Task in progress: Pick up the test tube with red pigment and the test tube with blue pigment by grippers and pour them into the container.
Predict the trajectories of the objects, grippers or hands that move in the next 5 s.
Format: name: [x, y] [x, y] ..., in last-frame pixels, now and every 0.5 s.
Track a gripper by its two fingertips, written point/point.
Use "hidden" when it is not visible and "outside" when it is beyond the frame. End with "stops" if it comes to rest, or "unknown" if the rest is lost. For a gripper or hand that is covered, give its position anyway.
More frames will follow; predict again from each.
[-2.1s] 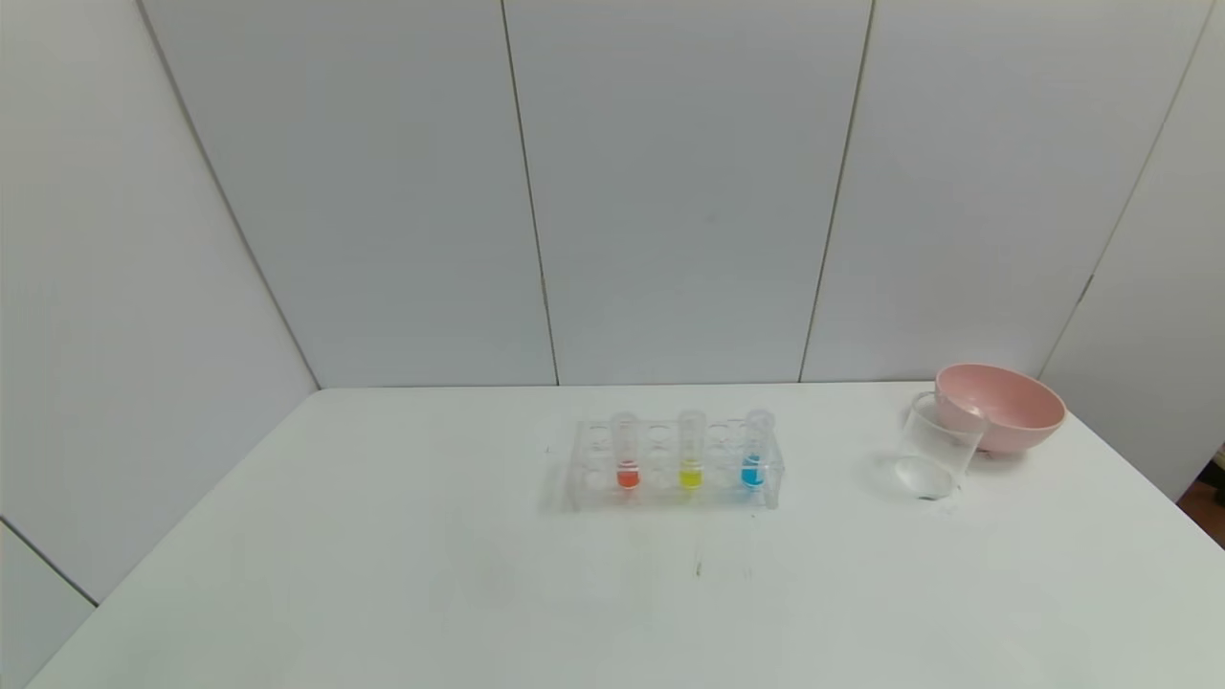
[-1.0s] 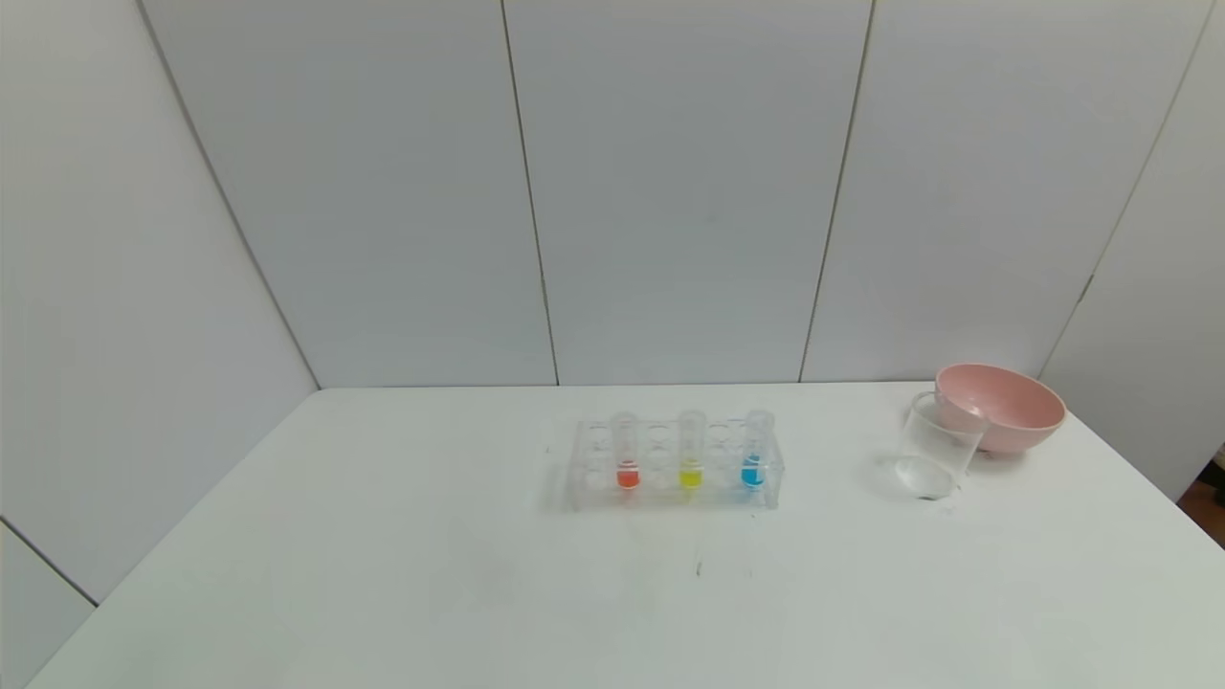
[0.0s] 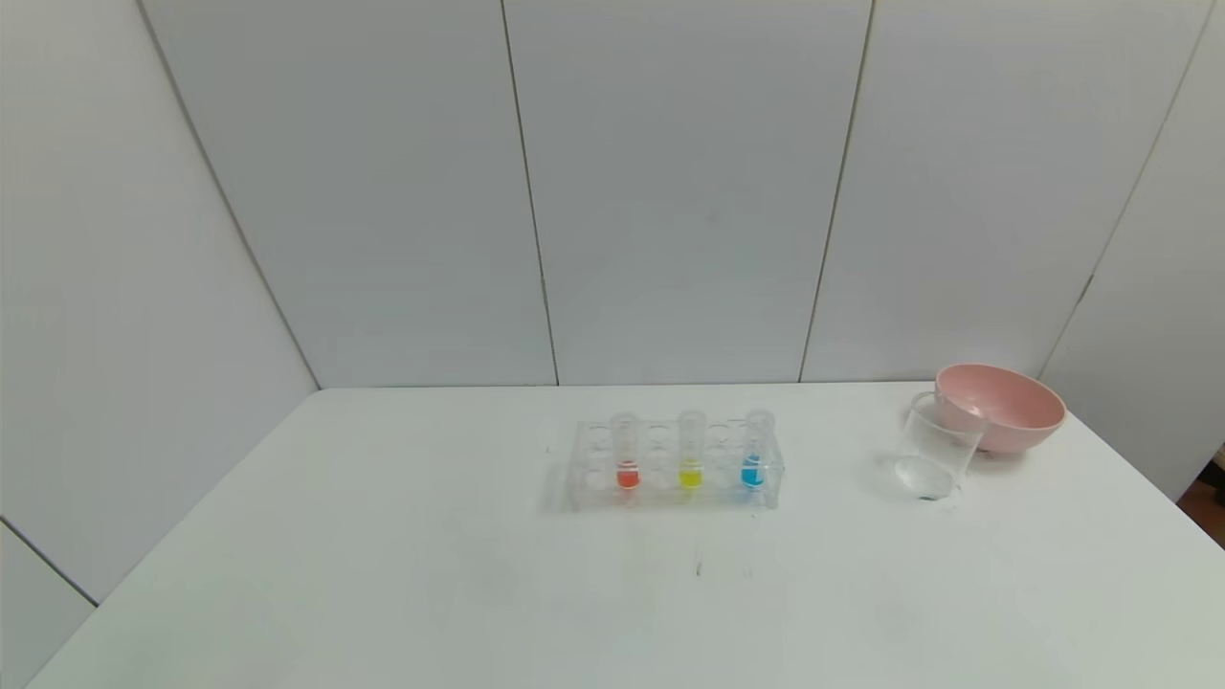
robot's right gripper: outside outside [1038, 495]/[1139, 473] [866, 488]/[975, 470] [695, 503]/[806, 486] [616, 533]/[721, 509] [584, 493]/[680, 472] [591, 442]/[675, 426] [592, 441]/[674, 424] [605, 437]/[648, 429] [616, 433]/[636, 429]

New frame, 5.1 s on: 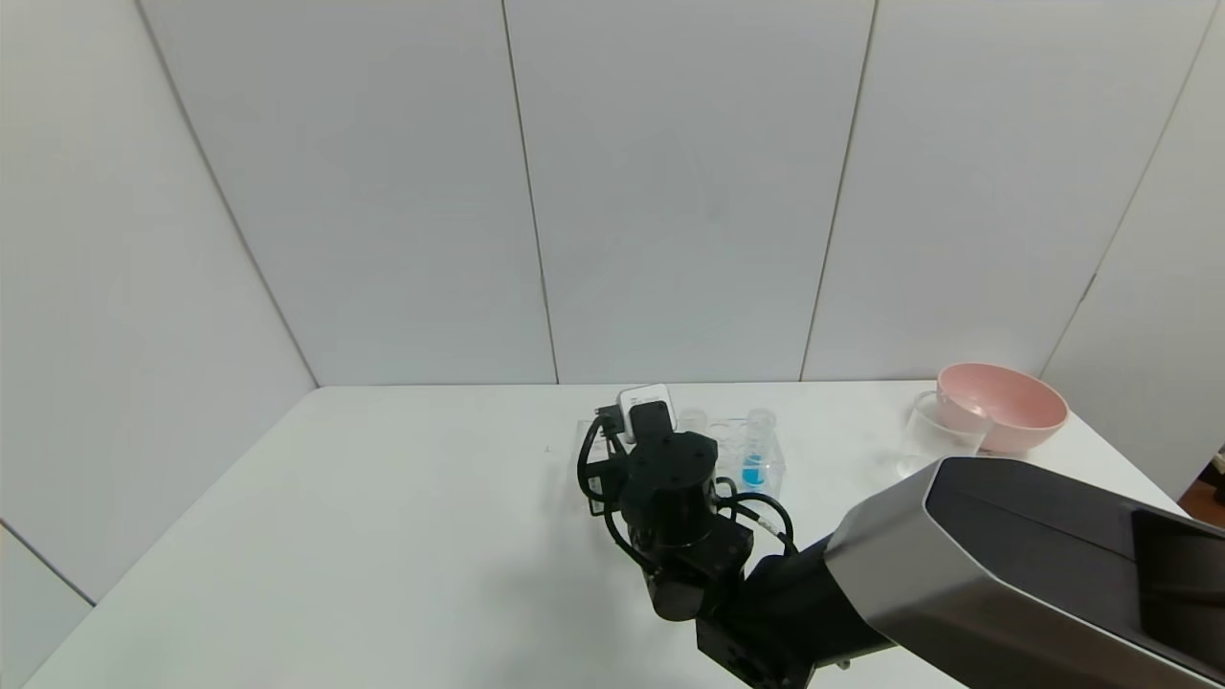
test tube with red pigment: hidden hidden hidden [702, 436] [898, 455] [1050, 434] [1055, 424] [1048, 415] [1049, 408] [1051, 402] [1051, 398]
robot's right gripper: [615, 429]/[635, 425] [609, 376]/[632, 372] [614, 369]/[638, 364] [706, 417]/[730, 407] [918, 438]/[935, 428] [1077, 413]/[1090, 404] [1093, 396]/[1105, 388] [1048, 382]/[1060, 374] [1019, 377]/[1030, 366] [1035, 373]/[1044, 359] [1034, 387]/[1037, 371]

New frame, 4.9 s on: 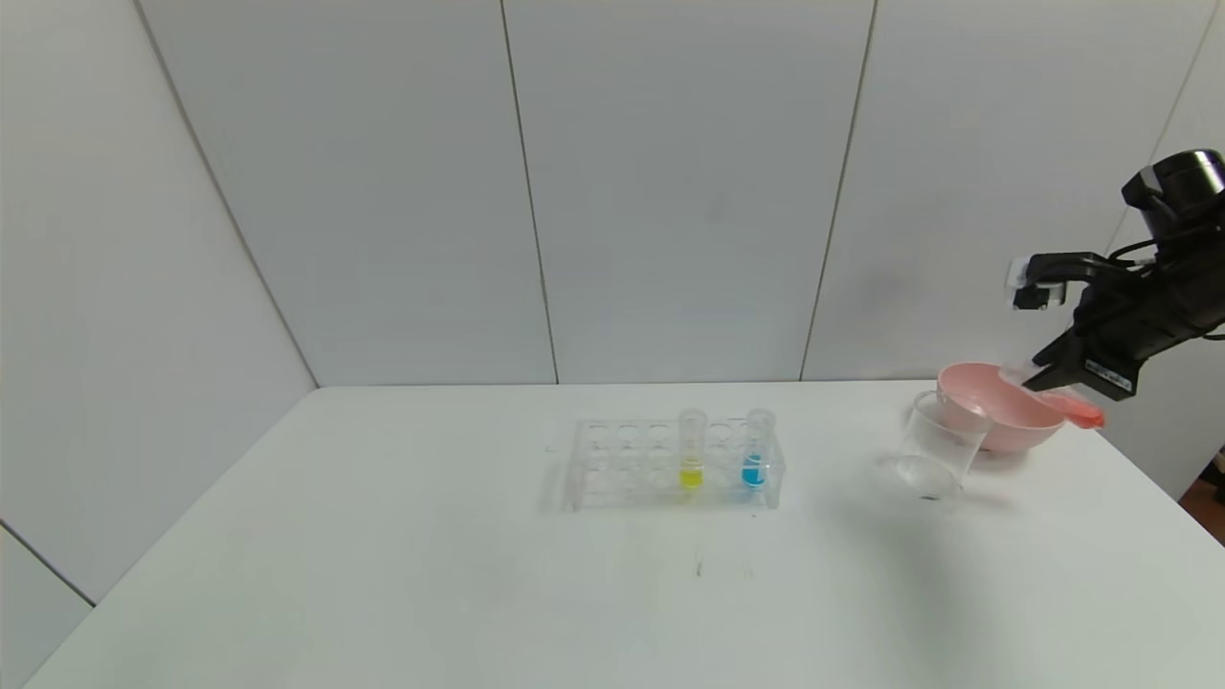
test tube with red pigment: [1053, 396] [1043, 407] [1035, 399] [1035, 391] [1042, 385] [1041, 385] [1035, 386] [1033, 386] [1002, 399] [996, 357] [994, 307]
robot's right gripper: [1033, 384]/[1038, 368] [1015, 402]/[1016, 384] [1006, 394]/[1006, 376] [1007, 389]/[1006, 370] [1014, 393]/[1010, 373] [1006, 394]/[1001, 374] [1002, 398]/[996, 378] [1003, 394]/[998, 374] [975, 388]/[979, 371] [991, 327]/[1003, 320] [1002, 272]/[1019, 268]

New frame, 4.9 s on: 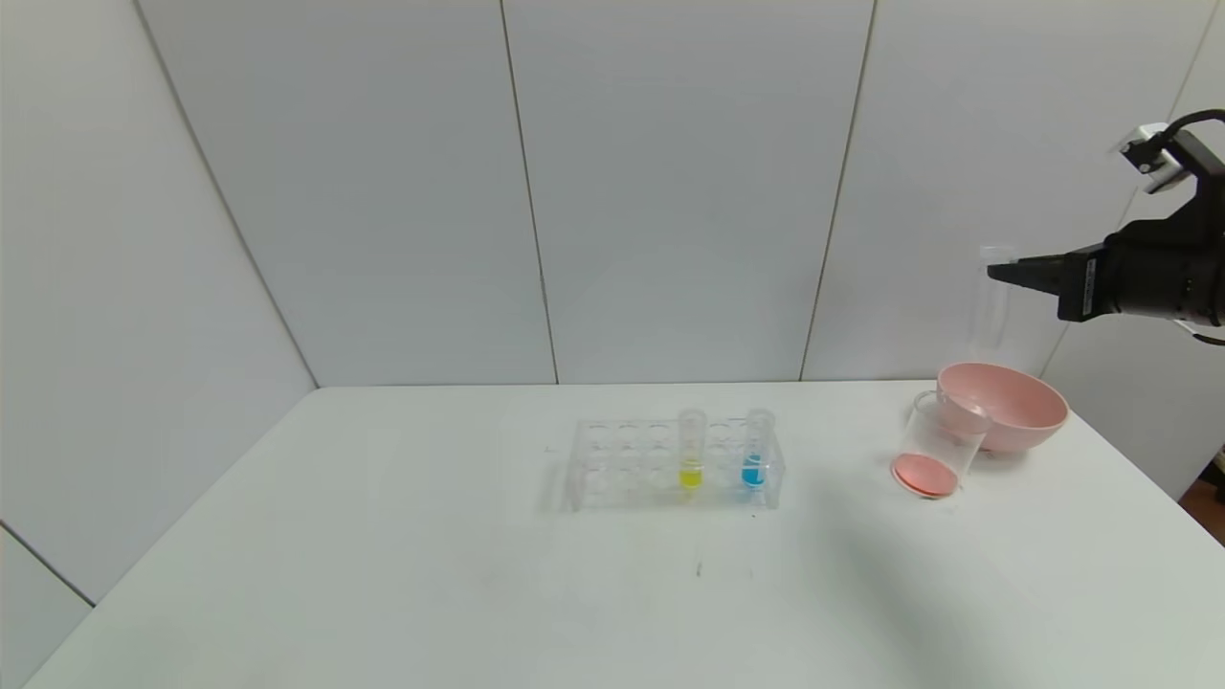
test tube with red pigment: [992, 302] [1011, 335] [1022, 322] [1029, 321] [1018, 337] [1014, 375] [1011, 398] hidden hidden [993, 413] [993, 413]
robot's right gripper: [998, 272]/[1014, 268] [1027, 308]/[1044, 306] [1037, 298]/[1054, 295] [1039, 298]/[1057, 297] [1027, 314]/[1044, 314] [1011, 310]/[1061, 309] [984, 321]/[1048, 317] [945, 360]/[1031, 355] [883, 418]/[992, 422] [799, 471]/[907, 472] [756, 489]/[856, 485]

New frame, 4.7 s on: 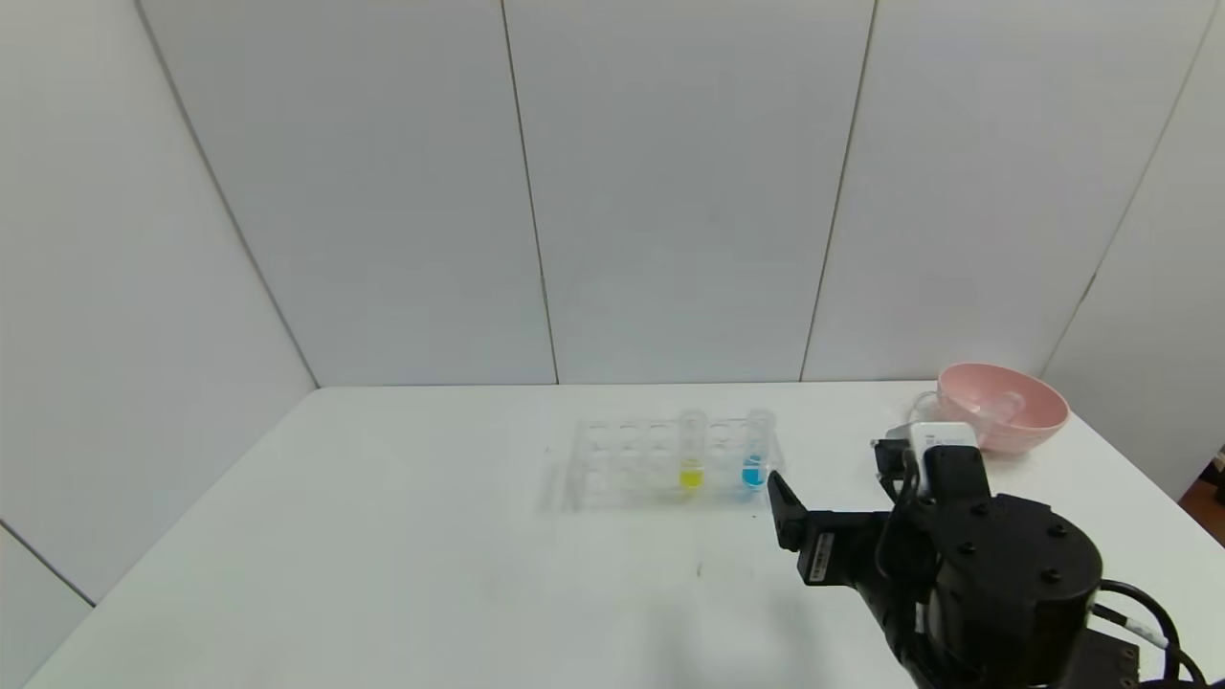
test tube with blue pigment: [756, 452] [756, 452] [756, 452] [756, 452] [756, 452] [756, 452] [758, 452] [762, 431] hidden [779, 423] [859, 433]
robot's right gripper: [780, 476]/[885, 477] [738, 479]/[833, 472] [726, 438]/[811, 430] [725, 428]/[805, 419] [723, 428]/[803, 419] [730, 431]/[797, 423] [754, 427]/[774, 424] [758, 411]/[779, 408] [766, 376]/[789, 372] [768, 376]/[792, 371] [825, 414]/[845, 405]

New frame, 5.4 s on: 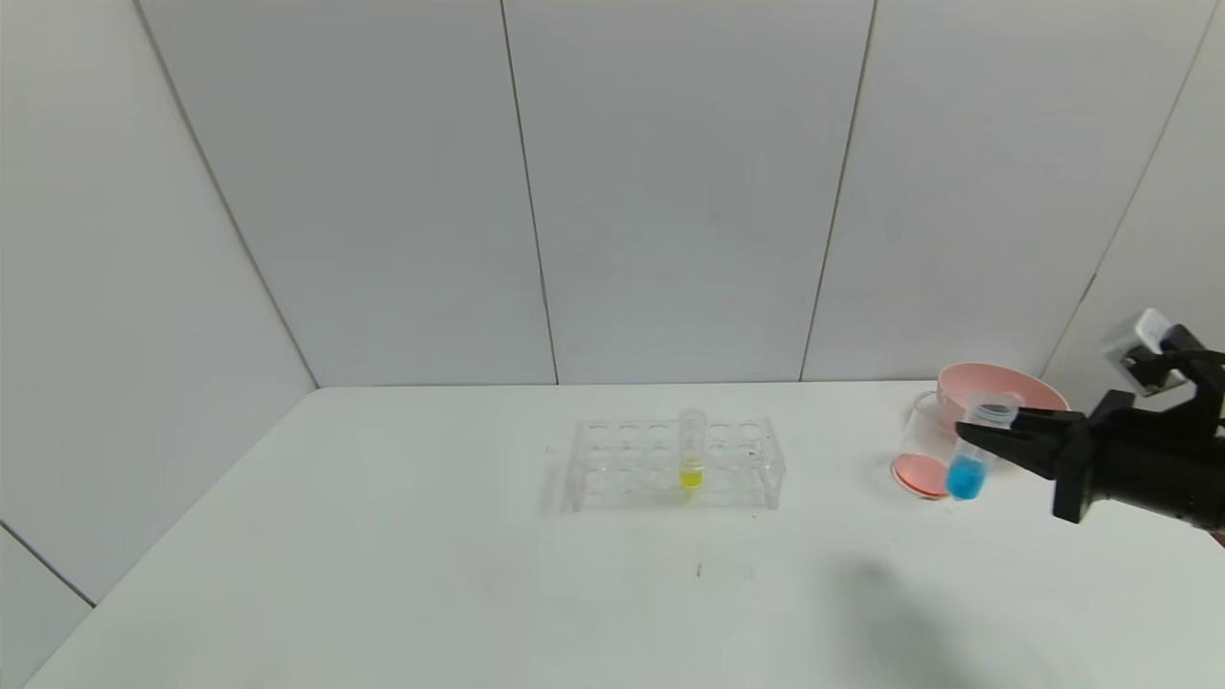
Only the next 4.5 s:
test tube with blue pigment: [980, 448] [1102, 431] [1093, 404] [1066, 395] [1057, 396] [1055, 395] [1054, 395] [1054, 393] [1060, 386] [1064, 381]
robot's right gripper: [968, 427]/[982, 414] [1109, 408]/[1120, 392] [1080, 389]/[1088, 373] [1038, 382]/[1043, 366] [1029, 393]/[1033, 375] [1020, 398]/[1023, 379] [1019, 400]/[1020, 380] [1022, 398]/[1022, 378] [1025, 396]/[1024, 375] [1026, 387]/[1023, 366]

